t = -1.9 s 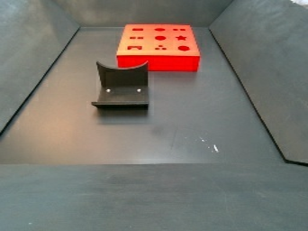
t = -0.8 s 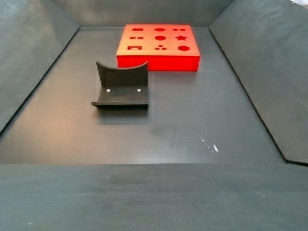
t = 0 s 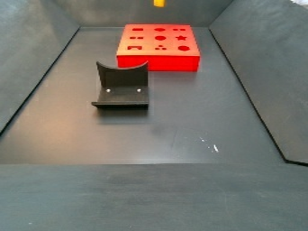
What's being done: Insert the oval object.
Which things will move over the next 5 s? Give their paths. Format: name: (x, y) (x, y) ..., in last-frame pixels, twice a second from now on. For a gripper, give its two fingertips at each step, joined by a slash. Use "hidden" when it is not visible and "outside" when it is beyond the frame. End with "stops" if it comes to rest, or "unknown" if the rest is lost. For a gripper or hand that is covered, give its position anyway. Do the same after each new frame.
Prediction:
yellow oval peg: (159, 1) (161, 2) (164, 3) (159, 6) (156, 7) (158, 8) (159, 8) (159, 6) (158, 4) (156, 3) (155, 3)

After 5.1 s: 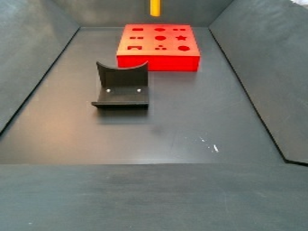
yellow oval peg: (155, 3) (153, 2) (148, 1) (143, 0) (141, 0) (142, 0) (146, 1) (153, 6) (158, 9) (159, 11) (160, 13)

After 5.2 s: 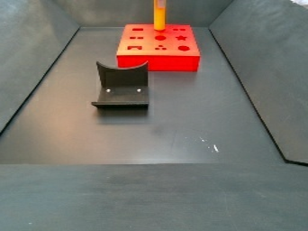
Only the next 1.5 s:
yellow oval peg: (160, 14) (159, 14) (160, 15) (157, 20)
robot gripper: (161, 8)/(158, 5) (161, 9)/(158, 6) (162, 10)/(158, 7) (158, 16)/(156, 13)

